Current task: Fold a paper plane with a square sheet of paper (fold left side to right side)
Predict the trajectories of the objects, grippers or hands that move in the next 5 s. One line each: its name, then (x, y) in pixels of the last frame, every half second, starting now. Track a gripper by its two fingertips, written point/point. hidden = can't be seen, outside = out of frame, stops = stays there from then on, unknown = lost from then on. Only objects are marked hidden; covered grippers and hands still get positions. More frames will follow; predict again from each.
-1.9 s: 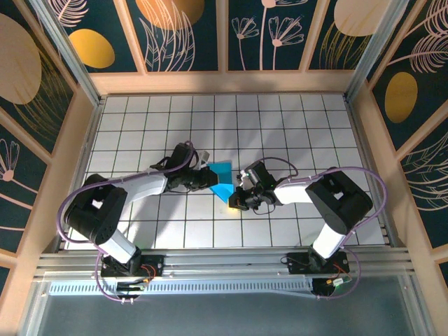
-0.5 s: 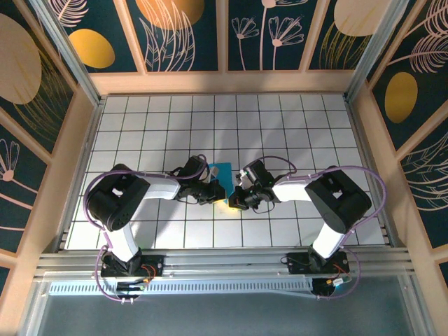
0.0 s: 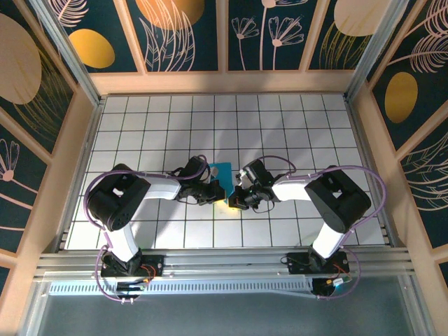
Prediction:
robot's left gripper: (224, 198)/(225, 198) (224, 198)/(224, 198) (223, 196)/(223, 196) (212, 187)/(212, 187) (201, 177)/(202, 177) (219, 188)/(219, 188) stops
robot's right gripper: (229, 207)/(229, 207) (229, 207)/(229, 208) (229, 207)/(229, 207) (228, 207)/(228, 207) (228, 207)/(228, 207) (228, 207)/(228, 207) (228, 207)/(228, 207) (222, 198)/(222, 198) (220, 196)/(220, 196) (222, 201)/(222, 201) (223, 201)/(224, 201)

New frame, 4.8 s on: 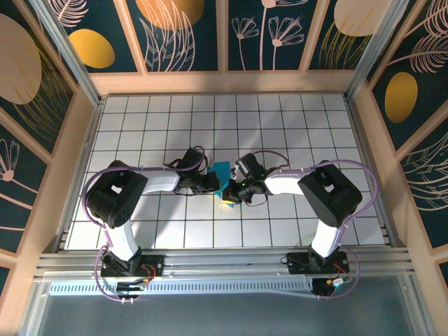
robot's left gripper: (218, 189)/(218, 188) (219, 189)/(219, 189) (219, 189)/(219, 189) (220, 176)/(224, 175) (196, 170)/(203, 166) (194, 169)/(203, 164) (192, 169)/(202, 163) (196, 169)/(205, 162) (206, 173)/(212, 168) (211, 173)/(214, 169) (213, 169)/(213, 169)
robot's right gripper: (223, 201)/(223, 201) (228, 206)/(228, 206) (241, 208)/(242, 208) (236, 183)/(245, 184) (227, 182)/(233, 182) (227, 182)/(230, 181) (228, 184)/(228, 184) (227, 178)/(227, 178) (230, 177)/(230, 177) (230, 176)/(230, 176) (235, 174)/(242, 174)

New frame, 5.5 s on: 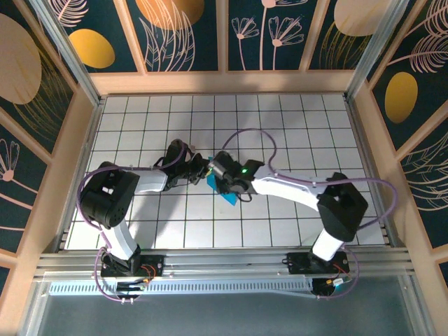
robot's left gripper: (213, 168)/(213, 168) (212, 165)/(212, 165) (212, 165)/(212, 165) (212, 165)/(212, 165) (212, 165)/(212, 165) (193, 164)/(198, 157) (181, 169)/(187, 163) (195, 179)/(200, 174) (207, 187)/(213, 183) (210, 185)/(216, 181) (210, 185)/(216, 180)
robot's right gripper: (222, 184)/(231, 183) (223, 195)/(232, 192) (222, 194)/(231, 191) (224, 193)/(230, 191) (226, 193)/(228, 193) (226, 194)/(227, 194) (226, 198)/(226, 198) (227, 201)/(227, 201) stops

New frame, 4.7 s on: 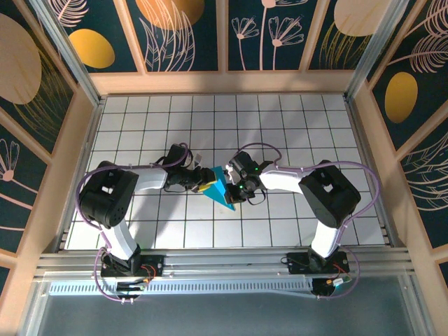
robot's right gripper: (228, 202)/(228, 202) (227, 202)/(228, 202) (226, 201)/(228, 200) (223, 190)/(231, 189) (222, 181)/(229, 181) (221, 185)/(225, 185) (222, 185)/(223, 185) stops

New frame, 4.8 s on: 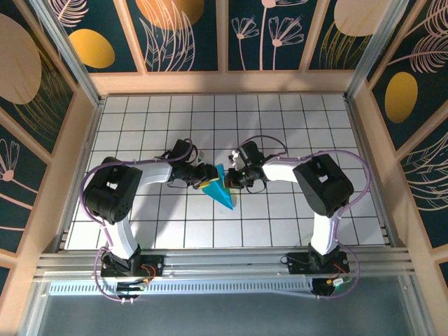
robot's left gripper: (209, 183)/(217, 178) (209, 172)/(211, 171) (216, 180)/(216, 180) stops
robot's right gripper: (225, 187)/(225, 187) (224, 187)/(224, 187) (224, 187)/(224, 187) (224, 187)/(225, 187) (224, 186)/(225, 186) (223, 185)/(225, 185) (228, 179)/(230, 179) (222, 197)/(222, 197) (223, 203)/(224, 203) stops

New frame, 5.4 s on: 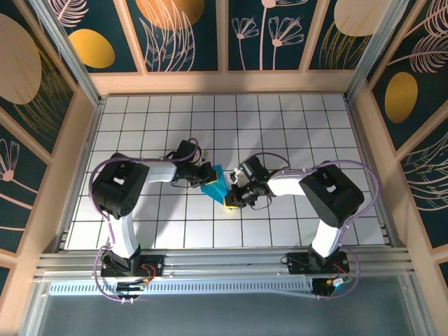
robot's right gripper: (225, 206)/(225, 206) (225, 207)/(225, 207) (225, 208)/(225, 208) (228, 215)/(229, 215) (223, 197)/(223, 197) (222, 196)/(223, 196) (223, 197)/(224, 198) stops

